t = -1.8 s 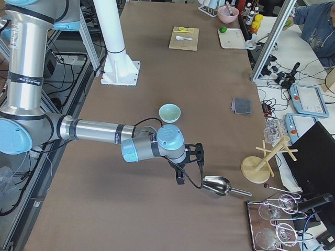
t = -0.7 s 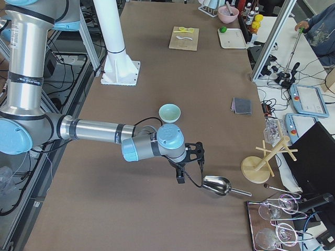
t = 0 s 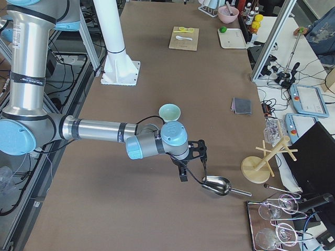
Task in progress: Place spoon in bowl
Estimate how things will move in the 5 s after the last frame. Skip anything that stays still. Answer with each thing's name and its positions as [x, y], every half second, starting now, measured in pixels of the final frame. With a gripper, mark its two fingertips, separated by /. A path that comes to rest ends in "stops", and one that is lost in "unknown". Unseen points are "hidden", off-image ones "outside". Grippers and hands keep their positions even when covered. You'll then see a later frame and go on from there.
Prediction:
mint green bowl: [170, 113] [170, 113] [170, 113] [170, 113] [170, 113] [170, 113] [170, 113] [170, 113] [172, 109] [175, 99] [176, 89]
robot's left gripper: [187, 1]/[184, 5] [187, 2]/[184, 5] [187, 2]/[185, 5] [188, 1]/[185, 4] [188, 7]/[186, 10] [188, 18]/[187, 22] [187, 24]/[186, 29] [188, 25]/[187, 30] [188, 30]/[187, 34] [187, 37]/[186, 40] [186, 39]/[186, 40]
robot's right gripper: [183, 158]/[185, 177] [182, 159]/[184, 177] [181, 159]/[183, 177] [180, 158]/[182, 176] [180, 143]/[184, 160] [180, 121]/[181, 135] [175, 115]/[175, 126] [170, 117]/[171, 124] [170, 118]/[170, 118] [176, 99]/[176, 100] [176, 84]/[176, 85]

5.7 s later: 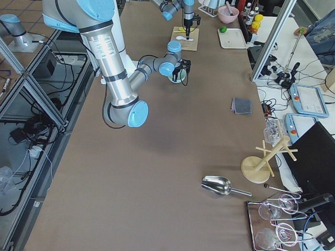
white plastic spoon: [184, 38] [184, 44] [184, 48] hidden hidden hidden hidden hidden [180, 70] stops
robot's left gripper: [187, 40]/[187, 40] [189, 42]/[188, 42] [186, 50]/[186, 51] [184, 57]/[184, 57] [180, 64]/[180, 64] [182, 62]/[182, 65] [191, 44]/[190, 48] [194, 22]/[191, 26] outside/[188, 4] outside/[184, 2] outside/[183, 2]
robot's right gripper: [175, 81]/[175, 81] [173, 79]/[173, 79] [174, 75]/[174, 78] [178, 71]/[177, 81] [178, 78]/[177, 89] [176, 76]/[174, 88] [179, 82]/[178, 94] [183, 108]/[184, 121] [183, 141]/[185, 157] [181, 155]/[184, 172] [182, 154]/[185, 172]

